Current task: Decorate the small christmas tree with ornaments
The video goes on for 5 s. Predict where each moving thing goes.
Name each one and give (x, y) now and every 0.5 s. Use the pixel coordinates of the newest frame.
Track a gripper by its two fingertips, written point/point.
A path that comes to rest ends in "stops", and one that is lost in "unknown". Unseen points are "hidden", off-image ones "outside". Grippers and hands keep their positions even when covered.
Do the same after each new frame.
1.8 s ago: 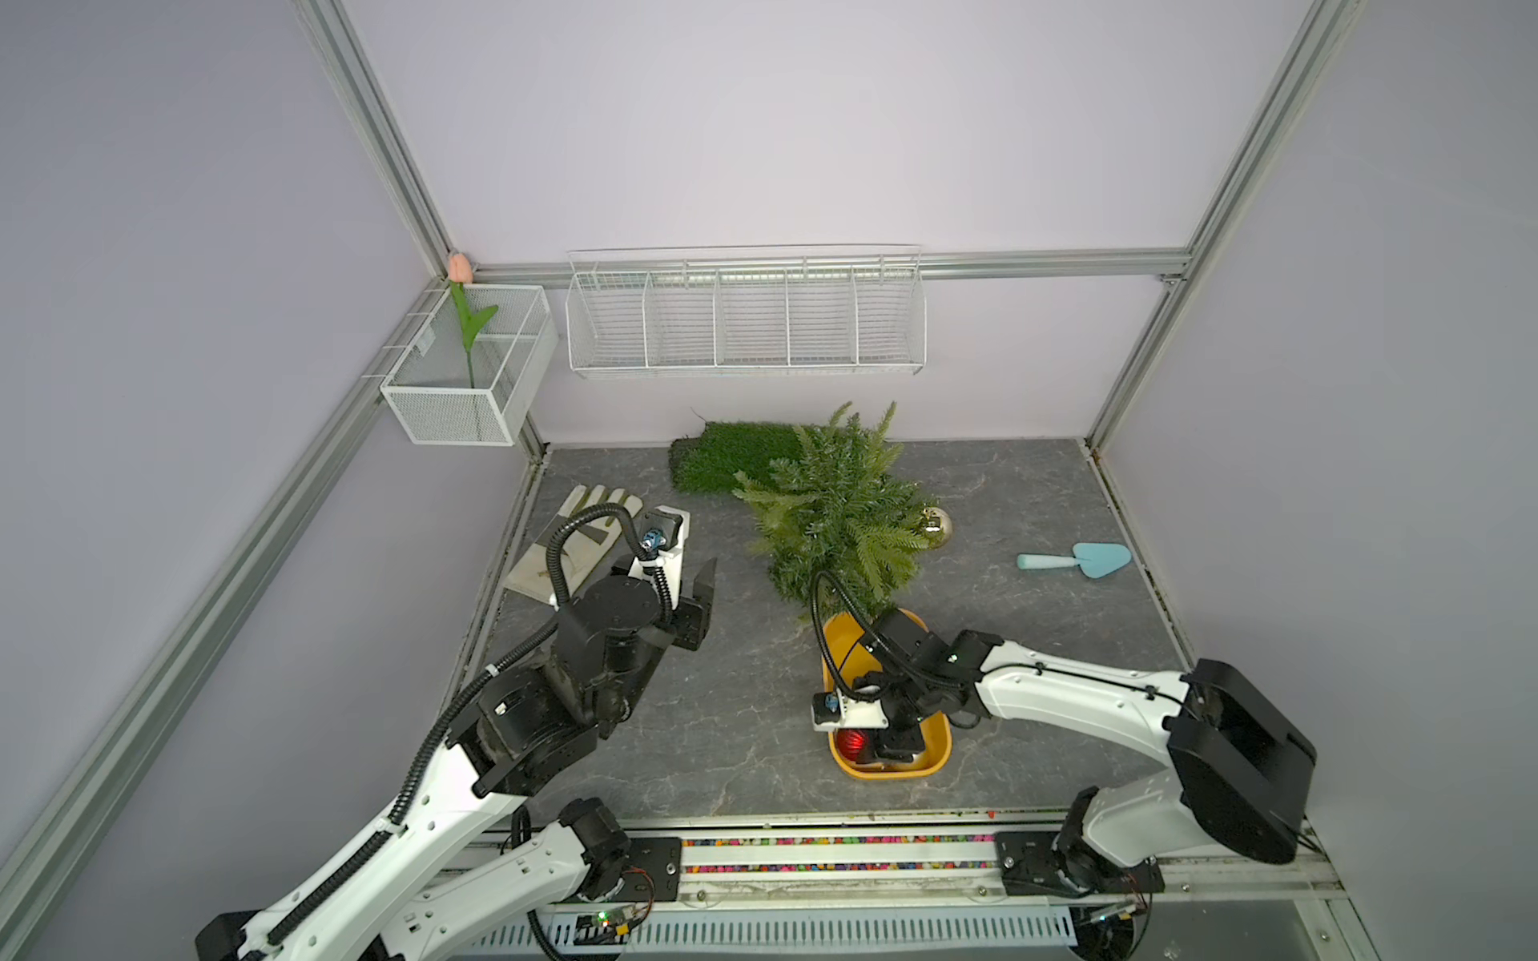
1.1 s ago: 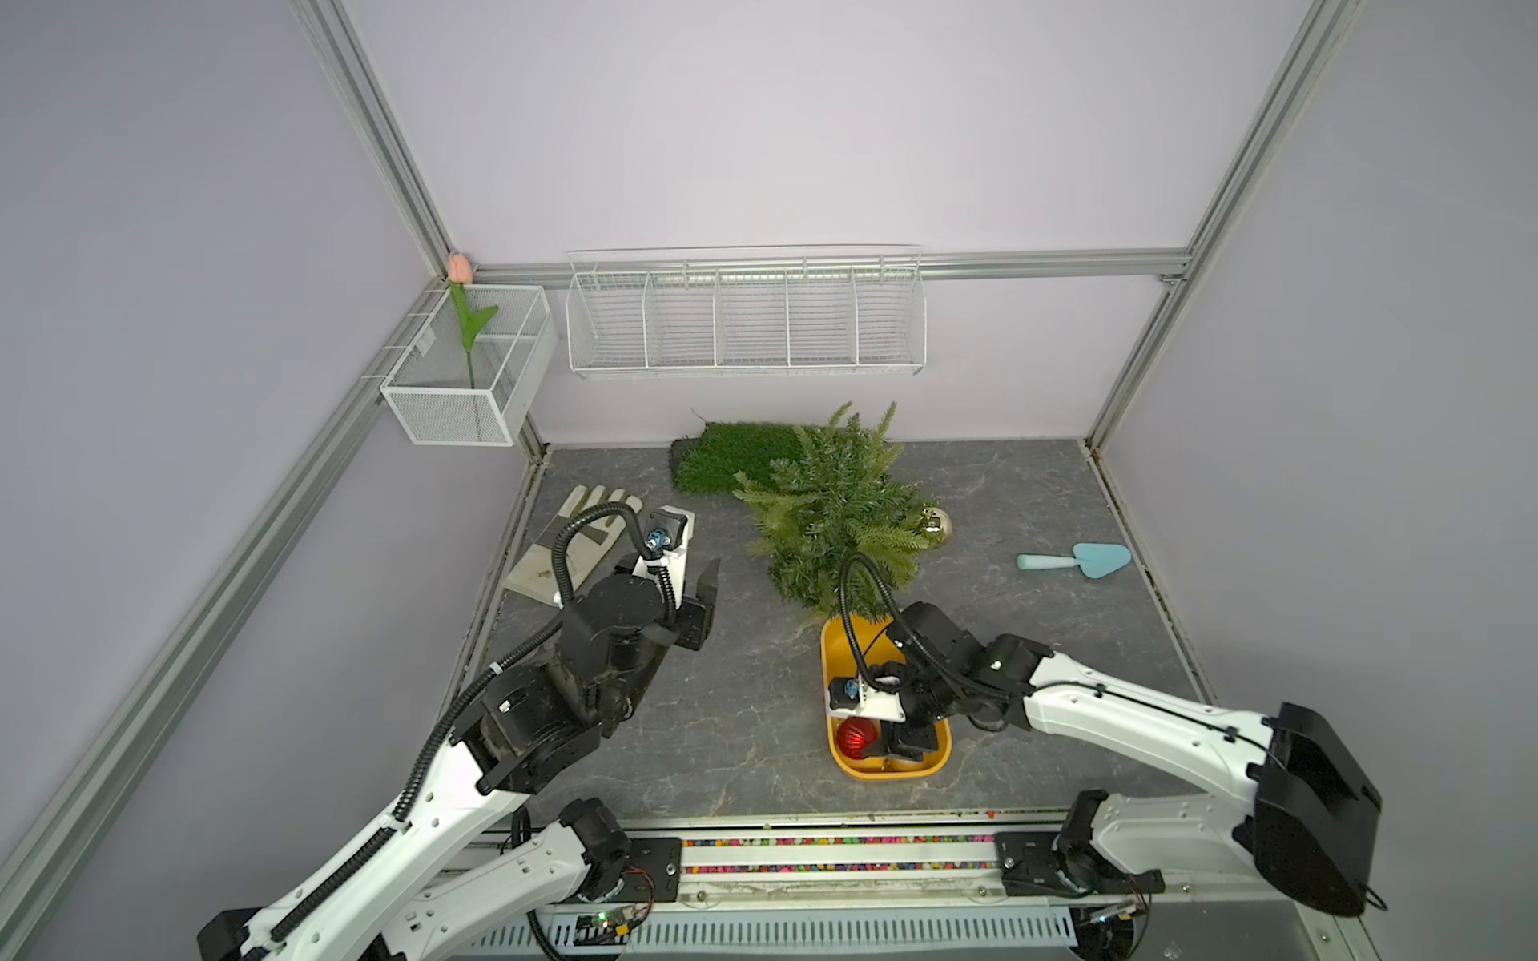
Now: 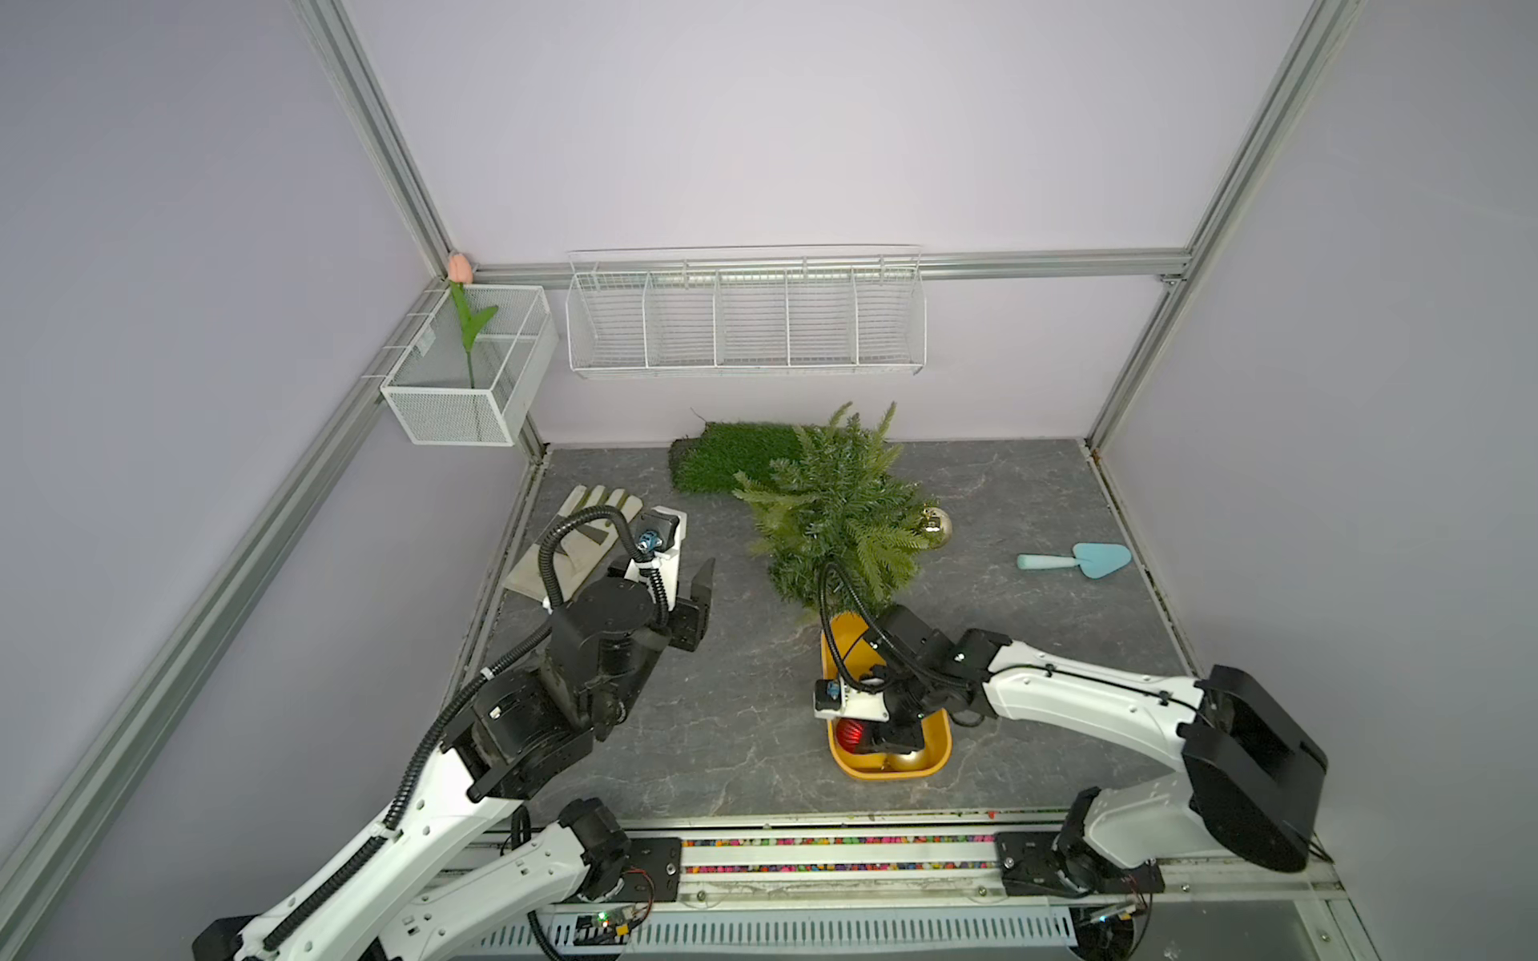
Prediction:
red ribbed ball ornament: (853, 733) (882, 668) (908, 613) (891, 521) (876, 446) (878, 448) (888, 464) (881, 486) (866, 501) stops
robot's left gripper: (662, 548)/(711, 561) (704, 530)/(748, 559) (800, 540)/(824, 590) (754, 516)/(791, 560) (737, 510)/(778, 551) (736, 509)/(777, 550) (738, 509)/(779, 551) (741, 509)/(781, 551) (741, 509)/(781, 550) (725, 517)/(766, 549) (703, 548)/(744, 574)
robot's right gripper: (857, 750)/(854, 713) (886, 691)/(884, 647) (916, 638)/(913, 588) (889, 508)/(896, 466) (876, 464)/(885, 431) (875, 460)/(885, 429) (889, 482)/(899, 449) (884, 506)/(893, 474) (894, 523)/(910, 472) (899, 630)/(923, 597) (894, 710)/(938, 699)

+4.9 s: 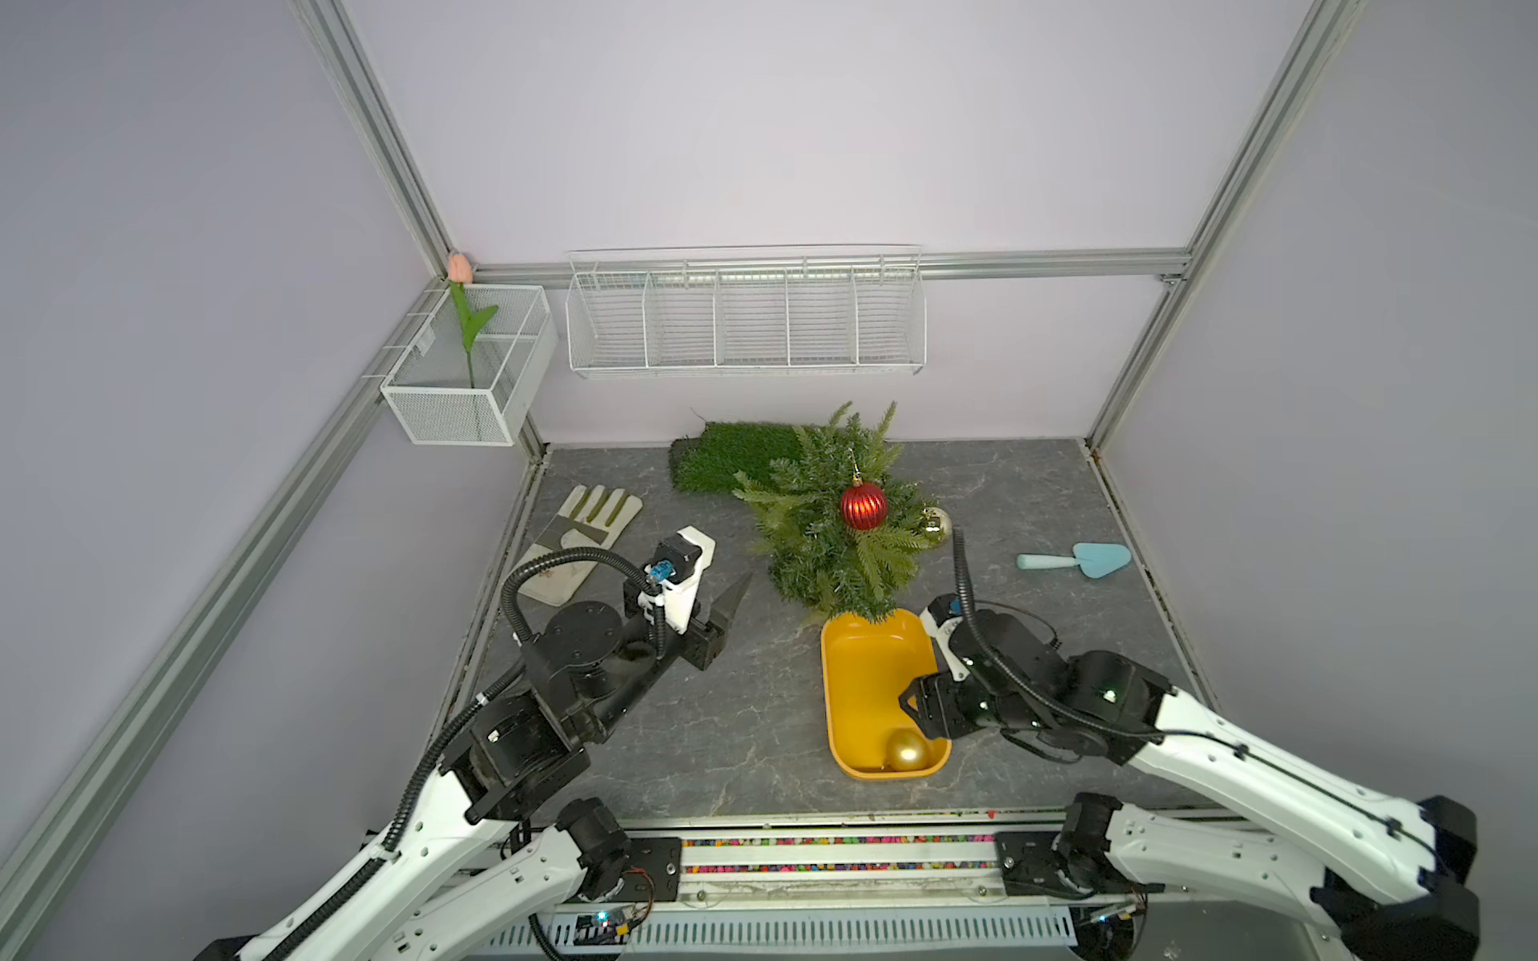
gold ball ornament: (904, 750) (904, 750) hidden hidden hidden (909, 606) (889, 613) (882, 620) (887, 618) (885, 628) (883, 652)
robot's left gripper: (706, 547)/(747, 574) (696, 549)/(738, 574) (692, 548)/(736, 573) (694, 548)/(738, 574) (742, 558)/(778, 594) (800, 571)/(825, 618) (868, 575)/(879, 635) (888, 591)/(889, 643) (888, 603)/(891, 650) (891, 610)/(891, 645) (886, 639)/(883, 677)
robot's right gripper: (901, 701)/(941, 689) (885, 744)/(932, 730) (879, 754)/(916, 742) (888, 726)/(921, 711) (923, 657)/(952, 632) (898, 622)/(923, 582) (880, 642)/(900, 593) (875, 654)/(892, 603) (884, 648)/(902, 596) (884, 672)/(909, 588) (887, 708)/(885, 624)

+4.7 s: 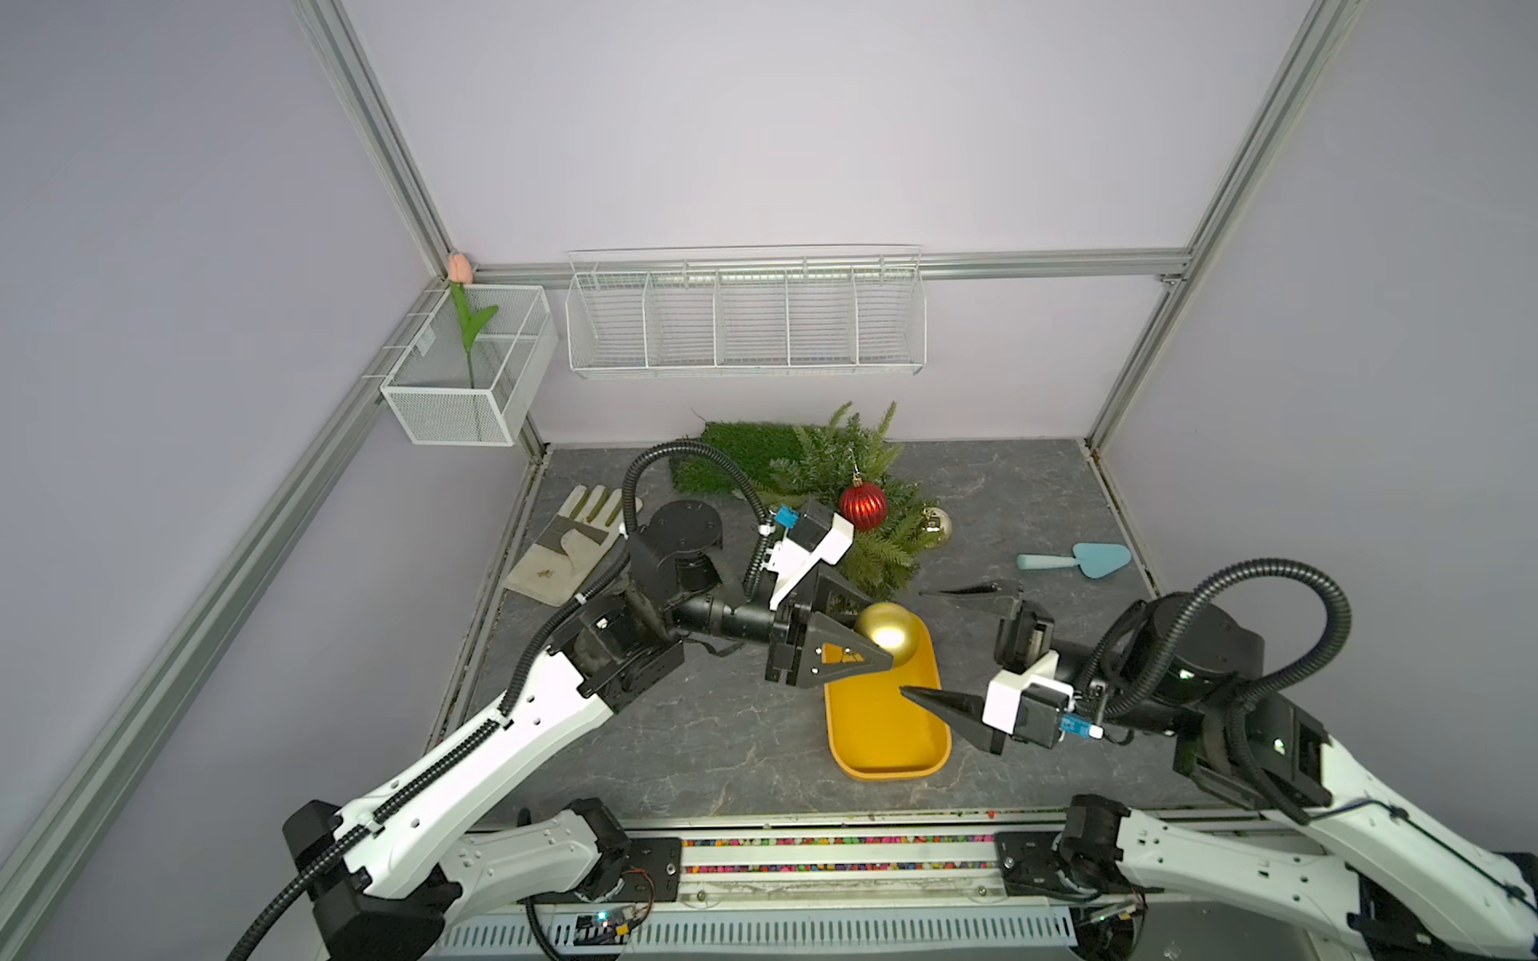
gold ball ornament: (884, 634) (882, 663) (887, 661) (871, 621) (864, 595) (855, 591) (835, 557) (817, 533) stops
robot's left gripper: (887, 620)/(887, 658) (884, 650)/(881, 687) (866, 617)/(871, 669) (768, 563)/(789, 600) (796, 572)/(806, 601) (809, 582)/(811, 598) (722, 521)/(747, 555) (683, 522)/(722, 550) stops
robot's right gripper: (901, 688)/(918, 597) (878, 704)/(872, 636) (882, 692)/(880, 637) (858, 644)/(872, 597) (849, 615)/(869, 570) (843, 613)/(863, 569) (824, 578)/(845, 534) (799, 549)/(819, 506) stops

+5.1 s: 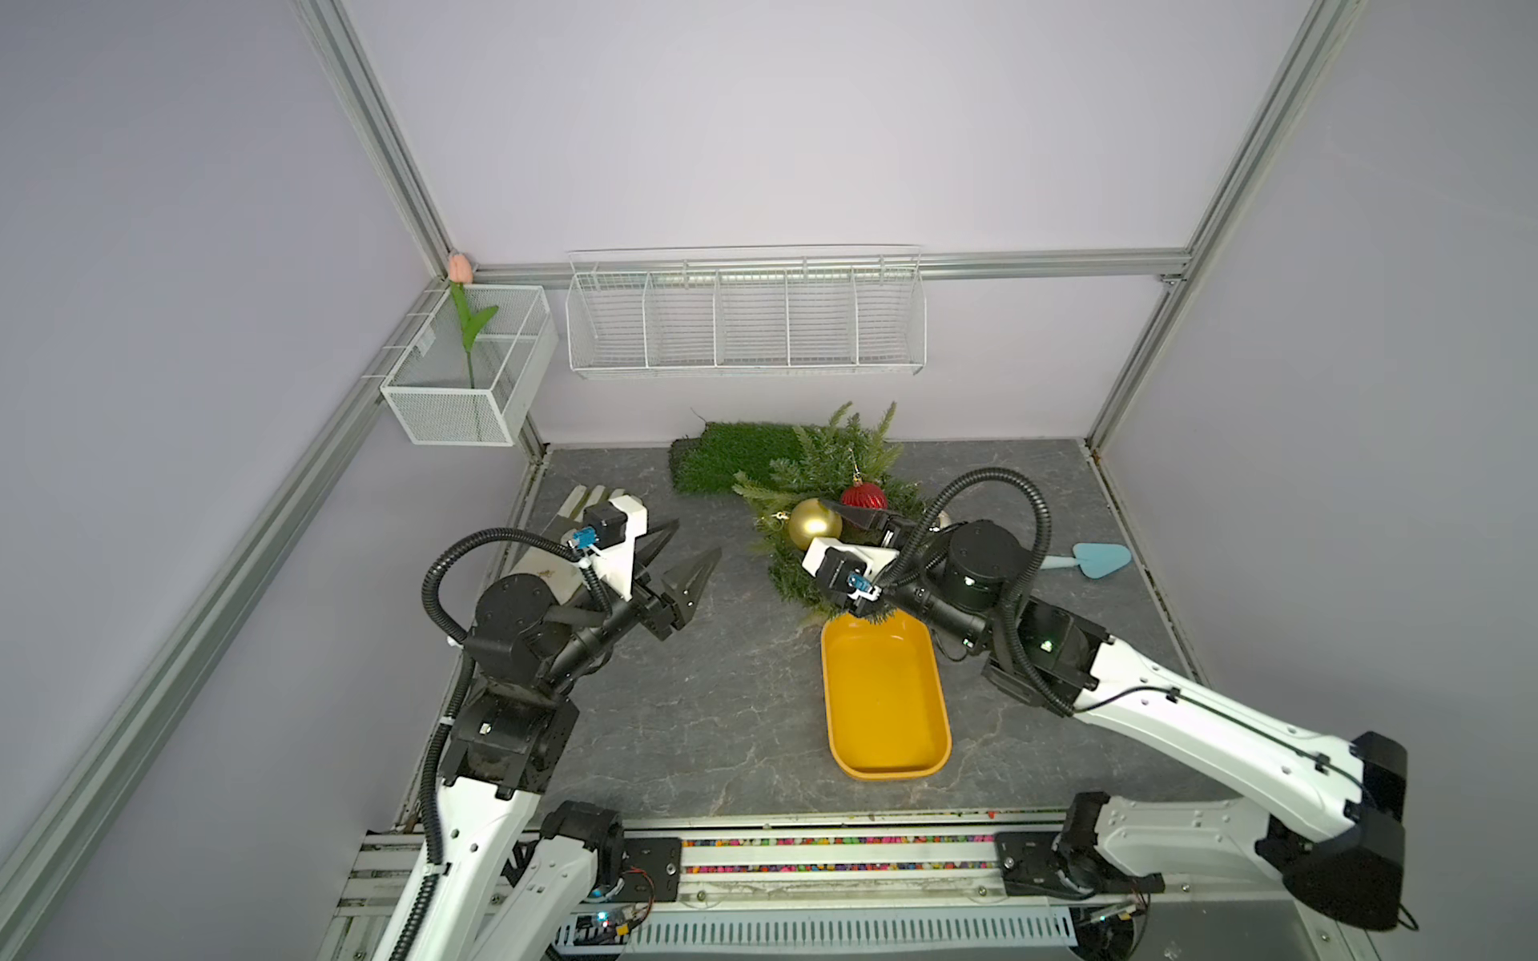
gold ball ornament: (815, 526) (815, 531) (814, 531) (813, 532) (812, 533) (799, 544) (786, 555) (778, 559) (773, 558) (762, 552) (761, 552)
robot's left gripper: (678, 521)/(716, 548) (724, 495)/(745, 512) (754, 499)/(762, 515) (761, 506)/(764, 510) (761, 499)/(762, 500) (761, 496)/(762, 496) (765, 500)/(766, 501) (758, 493)/(771, 517) (686, 478)/(738, 504) (590, 575)/(656, 567) (582, 579)/(642, 570)
robot's right gripper: (798, 549)/(820, 501) (801, 552)/(819, 511) (801, 551)/(819, 512) (801, 551)/(819, 512) (800, 553)/(817, 513) (793, 580)/(817, 514) (816, 578)/(846, 507) (817, 576)/(848, 507) (907, 498)/(974, 447) (1020, 558)/(1083, 550) (1014, 583)/(1070, 586)

